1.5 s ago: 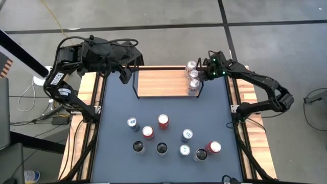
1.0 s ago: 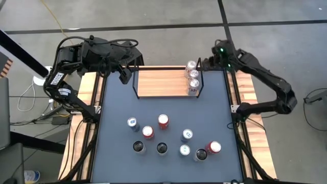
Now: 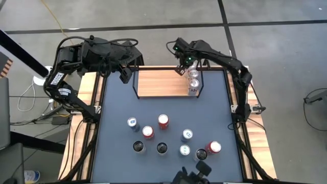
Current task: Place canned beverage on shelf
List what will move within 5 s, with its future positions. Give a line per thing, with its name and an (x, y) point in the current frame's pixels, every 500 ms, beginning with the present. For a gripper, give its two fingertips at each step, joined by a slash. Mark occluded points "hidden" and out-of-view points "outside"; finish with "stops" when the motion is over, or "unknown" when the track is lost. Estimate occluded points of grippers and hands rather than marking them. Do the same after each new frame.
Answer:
robot's left gripper: (129, 57)/(138, 67) (129, 57)/(138, 67) (129, 57)/(138, 67) (129, 57)/(138, 68) (130, 58)/(138, 69) (133, 89)/(136, 103) (134, 110)/(138, 122) (134, 109)/(139, 123) (120, 100)/(123, 113) stops
robot's right gripper: (184, 65)/(184, 65) (189, 67)/(189, 67) (187, 65)/(187, 65) (186, 68)/(186, 68) (202, 69)/(202, 69) (208, 91)/(208, 91) (212, 109)/(212, 109) (213, 134)/(214, 128) (222, 155)/(223, 144) (216, 154)/(217, 143) (205, 158)/(204, 148)

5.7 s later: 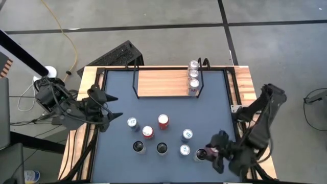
slim silver can with black lid: (200, 155) (200, 155) (200, 155) hidden (200, 151) (200, 140) (200, 137) stops
robot's right gripper: (203, 157)/(206, 147) (205, 159)/(209, 149) (207, 163)/(207, 151) (206, 163)/(207, 151) (206, 153)/(208, 142) (204, 154)/(206, 143) (209, 122)/(219, 120) (199, 124)/(208, 126) (198, 130)/(207, 130) (199, 130)/(207, 131) (200, 126)/(206, 126)

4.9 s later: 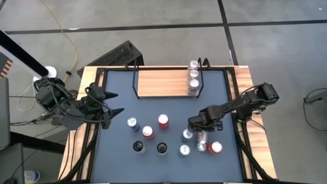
slim silver can with black lid: (202, 139) (202, 125) (200, 119) (199, 118) (197, 117) (196, 117) (196, 117) (197, 118) (197, 118) (197, 118) hidden
robot's right gripper: (200, 128)/(206, 128) (199, 115)/(205, 115) (196, 106)/(202, 104) (192, 105)/(197, 103) (190, 110)/(199, 106) (196, 116)/(206, 112) (198, 121)/(207, 114) (202, 116)/(208, 107) (201, 119)/(206, 110) (201, 124)/(204, 113) (195, 119)/(198, 109)

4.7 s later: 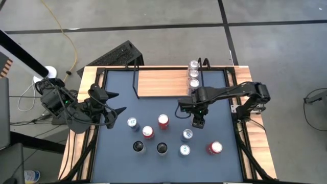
slim silver can with black lid: (197, 118) hidden hidden hidden hidden hidden hidden (183, 87) (179, 72) stops
robot's left gripper: (120, 95)/(127, 108) (120, 95)/(127, 108) (120, 95)/(127, 108) (120, 96)/(127, 109) (120, 96)/(127, 109) (120, 96)/(127, 109) (120, 96)/(127, 109) (120, 93)/(127, 106) (121, 87)/(129, 98) (121, 81)/(130, 92) (120, 78)/(130, 88)
robot's right gripper: (199, 121)/(202, 110) (196, 120)/(199, 109) (198, 120)/(201, 109) (197, 120)/(200, 110) (197, 121)/(200, 112) (201, 119)/(203, 112) (197, 108)/(199, 101) (184, 87)/(187, 79) (181, 72)/(183, 66) (181, 70)/(184, 64) (177, 71)/(183, 67)

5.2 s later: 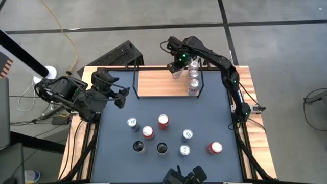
robot's left gripper: (120, 78)/(130, 88) (120, 77)/(129, 87) (118, 76)/(128, 86) (117, 74)/(128, 84) stops
robot's right gripper: (176, 70)/(182, 67) (179, 67)/(186, 65) (182, 65)/(189, 63) (181, 68)/(187, 66) (179, 67)/(186, 64) (178, 67)/(185, 64) (176, 69)/(185, 64) (177, 69)/(186, 64) (178, 64)/(187, 60) (195, 53)/(206, 48) (211, 59)/(212, 59)

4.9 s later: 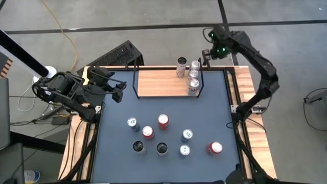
robot's left gripper: (116, 72)/(127, 82) (116, 71)/(127, 80) (116, 71)/(127, 79) (116, 70)/(127, 78) (117, 71)/(127, 79) (117, 71)/(127, 79) (117, 73)/(128, 80) (123, 75)/(133, 81) (129, 75)/(138, 83) (122, 73)/(129, 83) (120, 82)/(125, 93)
robot's right gripper: (212, 57)/(214, 57) (207, 65)/(207, 65) (203, 65)/(203, 65) (199, 65)/(199, 65) (199, 65)/(199, 65) (211, 57)/(211, 57) (222, 79)/(222, 79) (241, 93)/(241, 93) (239, 88)/(235, 84) (206, 100)/(204, 97) (190, 118)/(190, 113)

